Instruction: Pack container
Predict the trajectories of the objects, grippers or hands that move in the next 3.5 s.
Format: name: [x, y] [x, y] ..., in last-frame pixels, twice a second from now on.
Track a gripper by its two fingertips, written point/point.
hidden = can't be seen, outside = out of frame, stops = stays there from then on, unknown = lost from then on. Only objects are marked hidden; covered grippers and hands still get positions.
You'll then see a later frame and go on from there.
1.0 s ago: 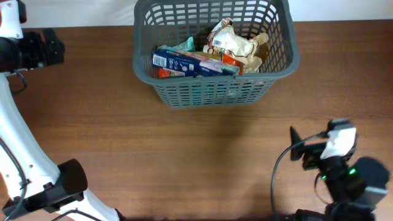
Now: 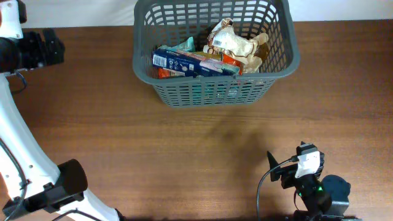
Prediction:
robot's left gripper: [23, 53]/[63, 45] [25, 55]/[67, 49] [99, 95]/[141, 110] [105, 126]/[142, 134] [114, 132]/[147, 139] stops

